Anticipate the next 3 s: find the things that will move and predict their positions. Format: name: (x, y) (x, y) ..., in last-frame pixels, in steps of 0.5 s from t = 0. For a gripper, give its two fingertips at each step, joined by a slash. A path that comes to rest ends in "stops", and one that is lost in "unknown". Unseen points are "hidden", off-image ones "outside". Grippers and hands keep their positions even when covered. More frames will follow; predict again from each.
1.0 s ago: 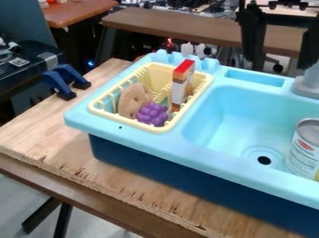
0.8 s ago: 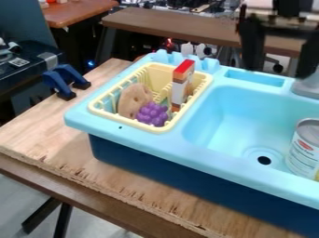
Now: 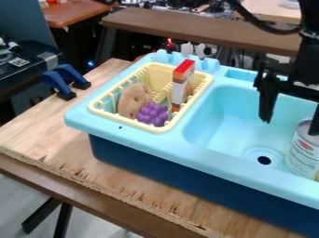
tin can with white label: (307, 149) (307, 149) (307, 149) (306, 150) (303, 156) (305, 164) (306, 166)
robot gripper: (267, 122)/(311, 135) (266, 119)/(308, 128) (273, 124)/(314, 131) (280, 136)/(317, 145) (272, 152)/(312, 159) (274, 167)/(316, 172) (273, 172)/(316, 178)

